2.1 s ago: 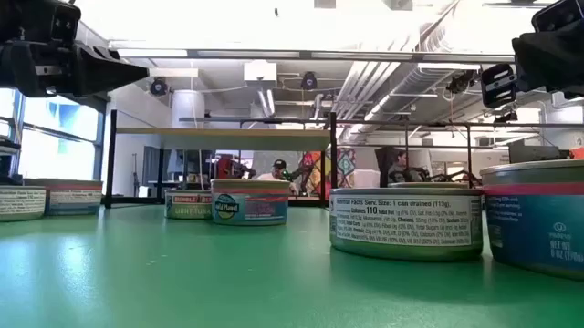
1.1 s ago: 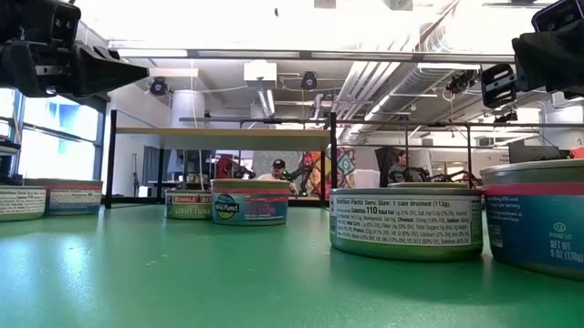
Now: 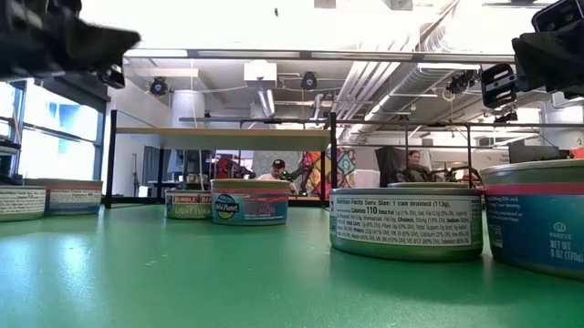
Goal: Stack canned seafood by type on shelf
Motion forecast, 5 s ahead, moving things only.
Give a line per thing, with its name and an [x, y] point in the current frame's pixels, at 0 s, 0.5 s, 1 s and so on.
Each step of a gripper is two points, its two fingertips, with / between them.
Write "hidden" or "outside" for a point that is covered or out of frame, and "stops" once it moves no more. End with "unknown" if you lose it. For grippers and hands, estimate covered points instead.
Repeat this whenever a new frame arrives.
green tuna can: [195, 204] [195, 204] [195, 204] [190, 205] [184, 206] [183, 195] [183, 182] [180, 183] [190, 183] [204, 184] [219, 184]
robot's left gripper: [139, 35]/[139, 35] [162, 49]/[162, 49] [200, 150]/[200, 150] [199, 198]/[199, 198] [194, 170]/[194, 170] [182, 200]/[182, 200] [166, 214]/[166, 214] [173, 186]/[173, 186] [202, 107]/[198, 106] [213, 156]/[209, 163] [222, 181]/[219, 187]

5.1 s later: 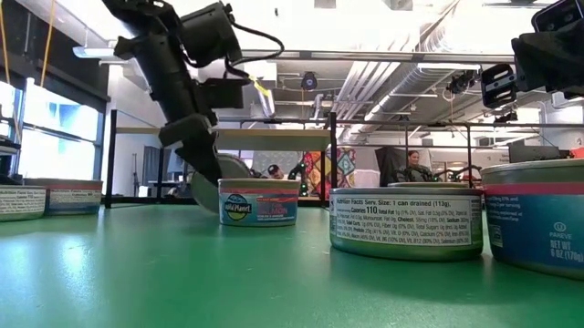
green tuna can: [222, 184] [231, 83] [221, 87] [221, 114] [209, 117] [198, 120] [191, 123] [184, 126] [177, 129] [173, 129] [172, 129]
robot's left gripper: [221, 178]/[220, 181] [226, 68]/[229, 64] [217, 95]/[223, 89] [216, 115]/[222, 107] [201, 123]/[211, 112] [184, 127]/[198, 113] [178, 102]/[188, 95] [197, 124]/[200, 123] [174, 128]/[175, 128] [179, 95]/[181, 95] [215, 43]/[215, 42]

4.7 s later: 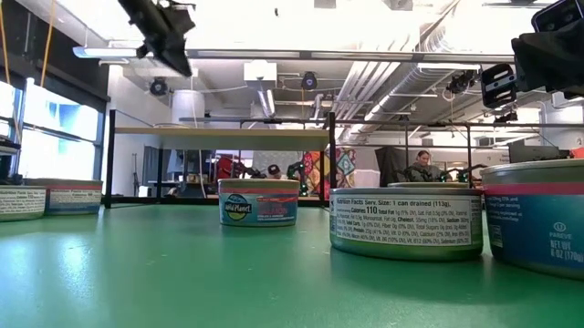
robot's left gripper: [190, 73]/[192, 73] [227, 28]/[227, 27] [243, 15]/[243, 15] [250, 35]/[251, 35] [249, 66]/[249, 66] [235, 63]/[235, 63] [200, 42]/[200, 42] [196, 107]/[196, 107] [218, 129]/[218, 129] [245, 132]/[245, 132] [245, 144]/[245, 144]
robot's right gripper: [519, 41]/[515, 44] [519, 41]/[515, 43] [469, 65]/[467, 67] [452, 58]/[451, 60] [440, 74]/[440, 76] [432, 79]/[431, 82] [412, 68]/[411, 70] [329, 104]/[328, 108] [284, 153]/[284, 154] [274, 164]/[274, 164] [280, 183]/[280, 183]

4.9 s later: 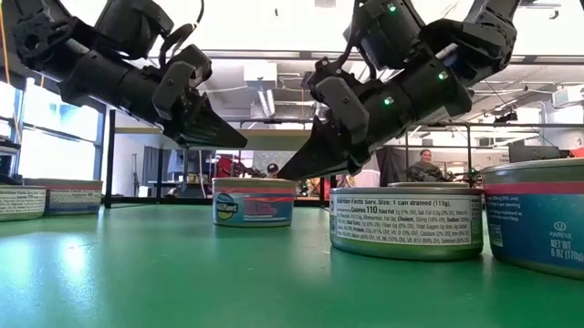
blue and pink salmon can: [254, 202] [254, 202] [254, 202] [255, 202] [257, 188] [264, 184] [268, 186] [262, 185] [259, 125] [267, 90] [281, 111]
robot's left gripper: [245, 145]/[245, 145] [246, 141]/[246, 141] [237, 142]/[237, 142] [246, 156]/[246, 156] [258, 185]/[258, 185] [243, 203]/[243, 203] [247, 179]/[247, 179] [247, 175]/[247, 175] [209, 159]/[209, 159] [196, 127]/[196, 127] [198, 124]/[198, 124]
robot's right gripper: [280, 183]/[280, 183] [262, 158]/[262, 158] [258, 175]/[258, 175] [262, 183]/[262, 183] [282, 160]/[282, 160] [288, 151]/[288, 151] [304, 147]/[294, 138] [282, 173]/[256, 162] [260, 162]/[248, 159] [263, 87]/[266, 77] [280, 115]/[282, 106]

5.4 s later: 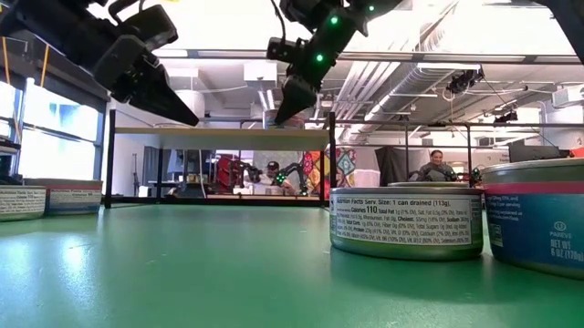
blue and pink salmon can: [284, 120] [284, 120] [284, 120] [285, 121] [294, 124] [302, 127] stops
green tuna can: [406, 223] [406, 223] [406, 223] [406, 223] [406, 223] [406, 223] [406, 223] [406, 223] [392, 223] [322, 219] [244, 213]
robot's left gripper: [197, 123]/[197, 123] [197, 115]/[197, 115] [192, 95]/[192, 95] [192, 95]/[192, 95] [192, 95]/[192, 95] [192, 95]/[192, 95] [179, 91]/[179, 91] [161, 98]/[161, 98] [191, 63]/[191, 63] [194, 49]/[194, 49] [199, 45]/[199, 45]
robot's right gripper: [276, 124]/[279, 113] [269, 97]/[275, 100] [290, 118]/[291, 118] [281, 113]/[281, 113] [293, 122]/[293, 122] [299, 124]/[299, 124] [283, 82]/[283, 82] [371, 113]/[371, 113] [317, 194]/[317, 194] [387, 172]/[387, 172] [239, 185]/[239, 185]

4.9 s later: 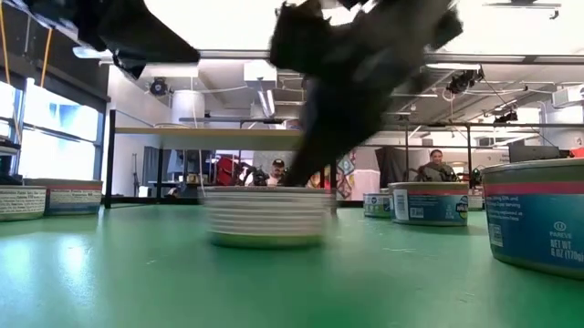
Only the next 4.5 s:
green tuna can: [266, 216] [200, 209] [204, 197] [221, 181] [235, 183] [228, 181] [221, 180] [231, 136] [245, 81] [253, 67]
robot's left gripper: [199, 54]/[199, 54] [192, 123]/[192, 123] [212, 185]/[212, 185] [206, 211]/[206, 211] [217, 199]/[217, 199] [241, 170]/[241, 170] [188, 144]/[188, 144] [170, 55]/[170, 55] [197, 31]/[179, 19] [229, 43]/[222, 33]
robot's right gripper: [280, 199]/[280, 199] [251, 166]/[251, 166] [258, 194]/[258, 194] [255, 198]/[255, 198] [310, 178]/[298, 167] [259, 176]/[237, 163] [236, 195]/[233, 194] [226, 125]/[228, 133] [250, 55]/[249, 68] [250, 58]/[250, 71]

